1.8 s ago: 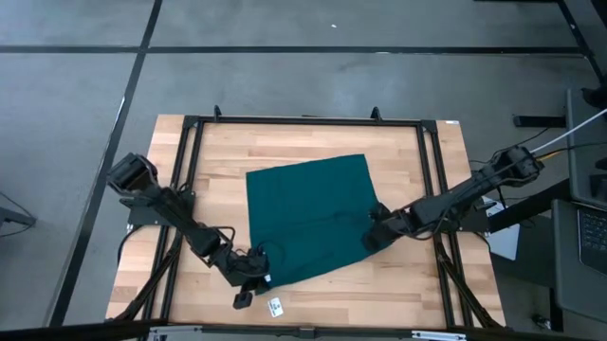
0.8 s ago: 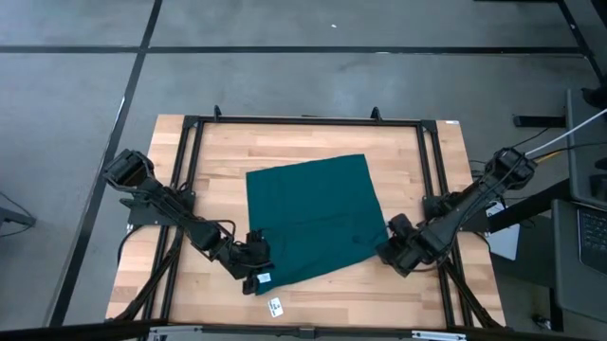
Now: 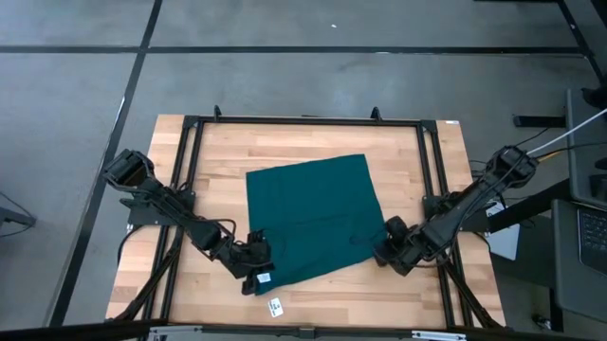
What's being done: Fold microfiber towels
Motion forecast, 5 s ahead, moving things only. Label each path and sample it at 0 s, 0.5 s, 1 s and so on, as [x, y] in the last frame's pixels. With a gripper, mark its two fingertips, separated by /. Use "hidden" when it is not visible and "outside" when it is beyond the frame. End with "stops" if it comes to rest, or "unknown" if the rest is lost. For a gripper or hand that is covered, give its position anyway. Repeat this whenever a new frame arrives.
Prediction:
dark green towel: [314, 220] [317, 231] [316, 239] [313, 237] [309, 236] [308, 235] [308, 235] [319, 229] [333, 226] stops
robot's left gripper: [275, 269]/[275, 269] [269, 257]/[269, 258] [273, 245]/[273, 245] [294, 218]/[294, 218] [299, 188]/[299, 188] [278, 205]/[278, 205] [265, 186]/[265, 186] [256, 187]/[256, 187] [256, 188]/[256, 188] [284, 202]/[284, 202] [298, 187]/[298, 187]
robot's right gripper: [384, 247]/[388, 245] [381, 281]/[384, 279] [367, 303]/[369, 301] [367, 315]/[368, 313] [359, 302]/[361, 301] [333, 278]/[335, 277] [332, 293]/[334, 291] [359, 267]/[361, 266] [368, 295]/[369, 294] [357, 282]/[358, 280] [355, 282]/[356, 279]

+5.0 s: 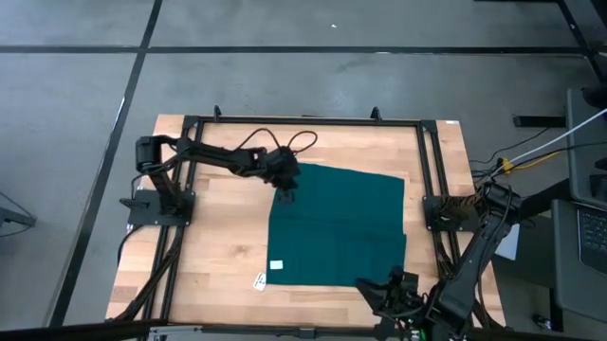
dark green towel: [336, 227] [333, 225] [317, 212] stops
robot's left gripper: [298, 187]/[298, 187] [287, 184]/[287, 184] [267, 168]/[267, 168] [244, 210]/[244, 210] [231, 234]/[231, 234] [247, 256]/[247, 257] [252, 251]/[252, 256] [256, 251]/[255, 255] [250, 264]/[250, 269] [248, 261]/[248, 266] [248, 259]/[248, 264]
robot's right gripper: [355, 282]/[356, 279] [357, 279]/[358, 277] [357, 279]/[358, 277] [356, 276]/[358, 273] [403, 268]/[404, 264] [388, 301]/[388, 296] [379, 283]/[381, 274] [377, 284]/[379, 275] [376, 282]/[378, 274] stops

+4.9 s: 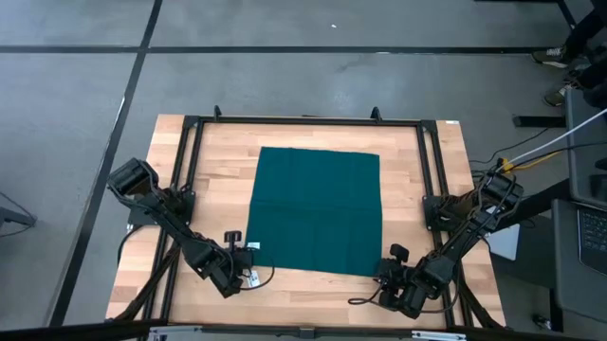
dark green towel: [317, 212] [317, 213] [317, 214] [318, 211] [320, 200] [321, 190] [321, 185] [321, 181] stops
robot's left gripper: [248, 259]/[248, 264] [249, 257]/[250, 261] [251, 257]/[251, 257] [252, 244]/[252, 244] [256, 215]/[256, 215] [261, 187]/[261, 187] [269, 166]/[269, 166] [267, 148]/[267, 148] [266, 137]/[269, 139] [291, 173]/[291, 176] [299, 187]/[299, 187]
robot's right gripper: [375, 279]/[377, 271] [374, 275]/[375, 274] [375, 279]/[375, 279] [377, 270]/[377, 270] [374, 240]/[374, 240] [377, 211]/[377, 211] [383, 184]/[383, 184] [383, 173]/[383, 173] [383, 165]/[387, 162] [374, 192]/[378, 187] [379, 210]/[381, 207]

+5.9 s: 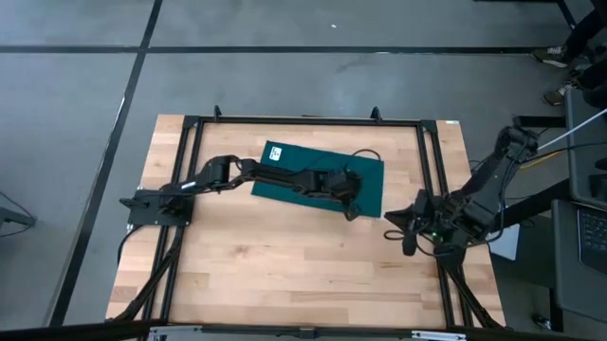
dark green towel: [321, 179] [321, 179] [320, 179] [320, 180] [318, 194] [307, 216] [300, 224] [300, 224] [301, 224] [308, 220] [314, 216]
robot's left gripper: [356, 197]/[356, 197] [346, 216]/[346, 216] [355, 201]/[355, 201] [350, 196]/[350, 196] [337, 216]/[337, 216] [304, 253]/[304, 253] [281, 227]/[281, 227] [260, 183]/[260, 183] [270, 171]/[270, 171] [283, 175]/[283, 175] [315, 160]/[315, 160]
robot's right gripper: [385, 216]/[386, 214] [389, 213]/[389, 211] [386, 215]/[387, 213] [387, 213]/[388, 210] [386, 216]/[387, 213] [387, 216]/[387, 215] [385, 214]/[386, 211] [386, 220]/[386, 219] [387, 220]/[387, 218] [394, 219]/[394, 219] [398, 213]/[399, 211]

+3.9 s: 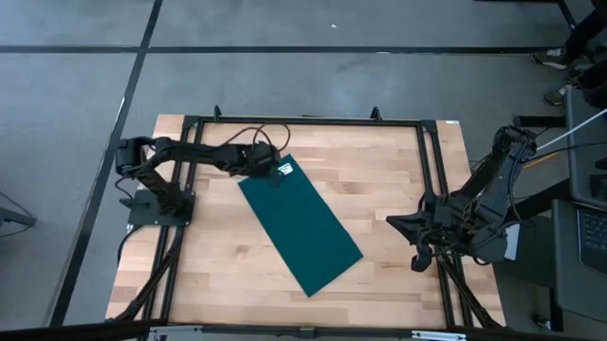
dark green towel: [300, 224] [306, 220] [313, 216] stops
robot's left gripper: [267, 169]/[267, 169] [279, 176]/[279, 176] [310, 163]/[310, 163] [313, 196]/[313, 196] [290, 258]/[290, 258] [293, 265]/[293, 269] [293, 268]/[293, 273] [296, 275]/[295, 282] [297, 273]/[297, 280] [291, 280]/[290, 287] [290, 277]/[290, 284]
robot's right gripper: [387, 220]/[387, 219] [392, 219]/[392, 218] [398, 214]/[399, 212] [382, 247]/[382, 247] [373, 270]/[373, 268] [361, 280]/[358, 271] [356, 277]/[353, 269] [354, 275]/[352, 267] stops

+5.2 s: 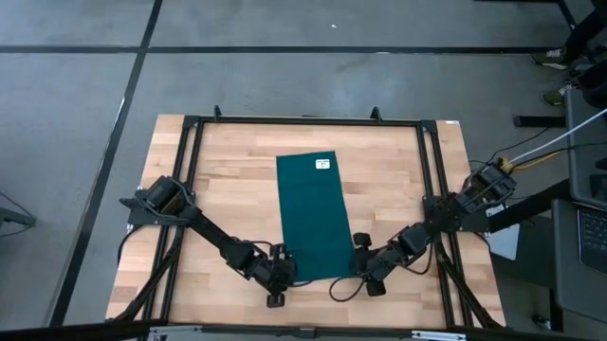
dark green towel: [315, 217] [316, 218] [316, 220] [318, 220] [319, 209] [318, 200] [317, 194] [316, 191] [315, 189] stops
robot's left gripper: [291, 275]/[291, 282] [291, 276]/[291, 282] [292, 276]/[292, 276] [292, 269]/[292, 269] [301, 235]/[301, 235] [296, 200]/[296, 200] [297, 182]/[297, 182] [296, 174]/[296, 174] [293, 168]/[293, 168] [297, 161]/[297, 161] [309, 164]/[311, 166]
robot's right gripper: [352, 276]/[349, 266] [348, 276]/[347, 270] [347, 277]/[347, 276] [347, 279]/[347, 279] [340, 250]/[340, 250] [343, 217]/[343, 217] [340, 193]/[340, 193] [339, 180]/[339, 179] [339, 173]/[340, 171] [342, 169]/[344, 162] [340, 173]/[342, 169]

